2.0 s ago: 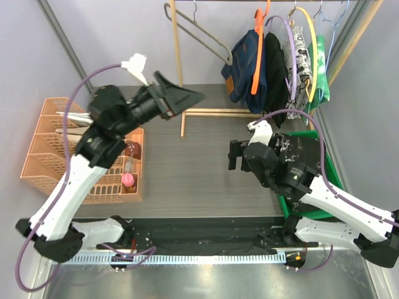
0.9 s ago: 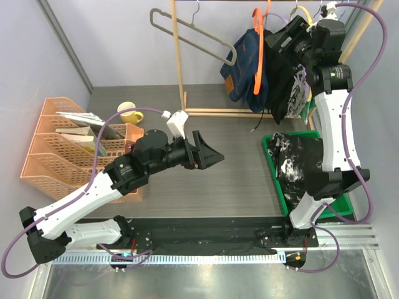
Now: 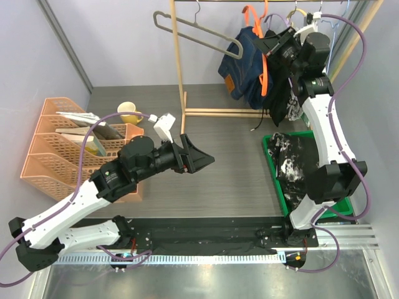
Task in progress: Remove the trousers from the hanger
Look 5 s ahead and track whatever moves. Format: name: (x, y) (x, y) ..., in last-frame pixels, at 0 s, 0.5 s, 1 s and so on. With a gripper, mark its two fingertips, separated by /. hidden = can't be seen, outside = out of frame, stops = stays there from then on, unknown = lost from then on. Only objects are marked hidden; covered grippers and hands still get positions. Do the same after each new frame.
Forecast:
blue denim jeans: (246, 67) (239, 60) (234, 61) (228, 63) (224, 69) (238, 124) (241, 152) (239, 155) (224, 153) (218, 155) (215, 159)
orange plastic hanger: (260, 45) (257, 46) (252, 47) (246, 48) (242, 55) (251, 105) (254, 130) (248, 135) (238, 137) (232, 138) (231, 143)
black trousers: (277, 77) (272, 71) (271, 71) (269, 72) (268, 73) (270, 75) (270, 78) (269, 79) (266, 76) (269, 79) (268, 79)
robot's left gripper: (200, 157)/(213, 158) (192, 158)/(207, 160) (193, 159)/(210, 161) (194, 159)/(212, 163) (194, 157)/(211, 160) (195, 153)/(208, 154) (224, 146)/(233, 144) (237, 146)/(248, 146) (196, 128)/(202, 119) (210, 131)/(216, 117) (217, 124)/(220, 114)
robot's right gripper: (254, 43)/(255, 43) (250, 45)/(251, 45) (247, 43)/(247, 43) (241, 36)/(242, 36) (237, 59)/(237, 59) (250, 100)/(251, 100) (247, 129)/(248, 130) (241, 127)/(241, 127) (235, 138)/(235, 138) (232, 141)/(232, 141) (231, 146)/(231, 147)

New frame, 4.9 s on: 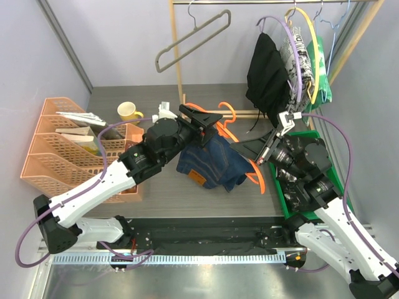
blue denim jeans: (215, 159) (216, 159) (212, 168) (176, 149) (181, 142) (180, 142) (181, 142) (183, 141) (186, 145) (181, 143) (176, 144)
orange plastic hanger: (231, 142) (231, 147) (221, 158) (186, 134) (187, 125) (187, 125) (188, 125) (188, 125) (188, 130) stops
robot's left gripper: (215, 128)/(219, 115) (223, 117)/(223, 116) (223, 134)/(224, 133) (183, 100)/(182, 99) (175, 87)/(175, 86) (175, 86)/(174, 85) (175, 86)/(174, 85) (174, 87)/(174, 86) (175, 94)/(175, 92) (178, 88)/(178, 86) (178, 88)/(178, 86)
robot's right gripper: (231, 145)/(231, 145) (231, 149)/(231, 149) (237, 152)/(246, 141) (230, 158)/(242, 137) (223, 164)/(229, 135) (209, 163)/(211, 138) (205, 155)/(208, 135) (205, 143)/(206, 136) (205, 136)/(205, 135) (205, 158)/(208, 141) (193, 161)/(197, 146)

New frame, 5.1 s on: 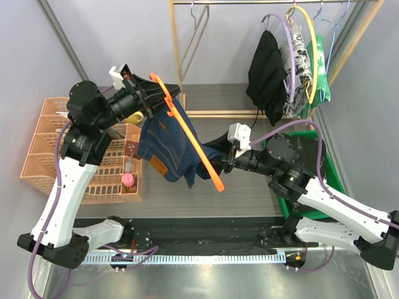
blue denim jeans: (176, 145) (182, 141) (205, 151) (213, 137) (215, 112) (221, 91) (266, 128) (317, 162) (312, 172) (293, 177) (298, 177)
orange plastic hanger: (186, 130) (187, 128) (192, 137) (192, 146) (186, 163) (180, 179) (171, 176) (168, 177) (172, 181) stops
robot's left gripper: (178, 88)/(178, 86) (178, 88)/(178, 86) (176, 106)/(176, 105) (179, 119)/(178, 117) (177, 143)/(177, 142) (175, 159)/(175, 159) (170, 161)/(171, 160) (170, 165)/(171, 165) (177, 173)/(178, 173) (178, 179)/(179, 179) (179, 179)/(180, 179)
robot's right gripper: (194, 158)/(197, 146) (200, 141)/(201, 141) (222, 125)/(223, 125) (218, 104)/(219, 103) (215, 70)/(215, 69) (225, 44)/(226, 43) (267, 107)/(267, 107) (344, 129)/(345, 130) (342, 140)/(342, 141) (328, 147)/(329, 147) (378, 156)/(378, 156)

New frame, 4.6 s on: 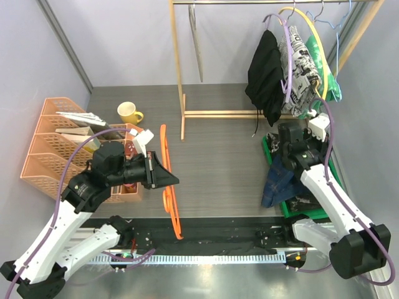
blue denim jeans: (291, 178) (299, 177) (308, 177) (316, 176) (317, 175) (317, 171) stops
orange plastic hanger: (170, 183) (171, 182) (173, 181) (174, 179) (173, 169) (171, 162) (172, 162) (174, 162) (178, 166) (204, 158) (238, 144)
black trousers: (266, 77) (268, 79) (270, 81) (272, 83) (269, 79) stops
purple plastic hanger: (284, 54) (287, 55) (290, 55) (293, 56) (290, 55) stops
robot's left gripper: (178, 180)/(178, 180) (179, 180)/(180, 180) (180, 179)/(181, 179) (181, 173)/(182, 173) (181, 162)/(182, 162) (173, 148)/(174, 148) (170, 143)/(171, 143) (170, 143)/(171, 142) (173, 148)/(173, 147) (166, 152)/(176, 141) (156, 148)/(172, 146)
robot's right gripper: (332, 148)/(332, 149) (385, 159)/(386, 160) (352, 148)/(352, 148) (300, 152)/(315, 161) (292, 149)/(312, 161) (236, 164)/(256, 165) (208, 200)/(222, 184) (200, 210)/(207, 193) (200, 198)/(201, 195) (219, 193)/(221, 192) (243, 177)/(246, 177)

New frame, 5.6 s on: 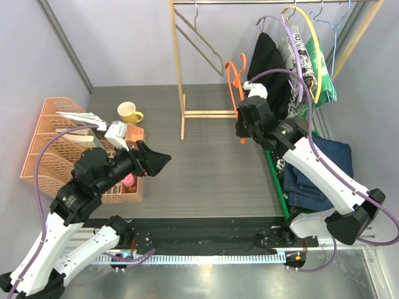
orange plastic hanger: (237, 95) (235, 67) (234, 47) (231, 41) (227, 38) (219, 37) (207, 38) (205, 42) (216, 48) (211, 49) (211, 49)
robot's left gripper: (154, 154)/(171, 156) (148, 160)/(166, 162) (149, 161)/(167, 163) (151, 161)/(169, 163) (153, 161)/(170, 163) (154, 160)/(172, 161) (154, 160)/(171, 161) (152, 161)/(167, 161) (146, 163)/(160, 163) (147, 164)/(162, 165) (147, 164)/(162, 166)
robot's right gripper: (237, 126)/(241, 126) (236, 103)/(239, 103) (232, 84)/(235, 84) (231, 78)/(233, 78) (225, 73)/(228, 72) (218, 72)/(220, 71) (209, 76)/(211, 75) (206, 86)/(221, 83) (237, 113)/(257, 109) (264, 128)/(286, 133) (294, 73)/(321, 82)

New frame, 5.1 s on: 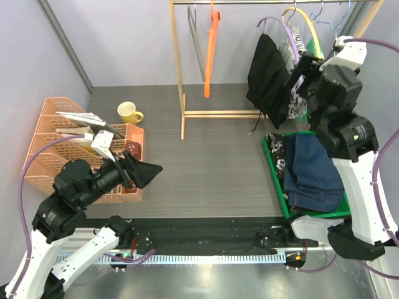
orange plastic hanger: (211, 49) (210, 48) (208, 49) (208, 51) (208, 54) (207, 58) stops
black trousers: (269, 79) (268, 81) (266, 78) (260, 65) (256, 56) (253, 50) (251, 48) (251, 53) (253, 87) (254, 137) (249, 164)
purple plastic hanger: (289, 55) (289, 56) (286, 55) (283, 51) (279, 48) (276, 43) (275, 43) (275, 48) (274, 79) (273, 124) (269, 143)
robot's left gripper: (147, 163)/(162, 166) (155, 165)/(170, 167) (157, 164)/(172, 166) (160, 162)/(176, 163) (164, 161)/(180, 162) (171, 159)/(188, 158) (173, 158)/(190, 157) (170, 157)/(187, 156) (170, 159)/(185, 157) (179, 156)/(187, 154) (181, 150)/(188, 149)
robot's right gripper: (295, 70)/(322, 78) (280, 47)/(303, 51) (284, 53)/(289, 53) (279, 55)/(282, 55) (274, 55)/(277, 55) (269, 52)/(272, 52) (268, 51)/(270, 51) (271, 55)/(273, 54) (276, 84)/(278, 84) (270, 132)/(272, 132) (270, 139)/(272, 140)

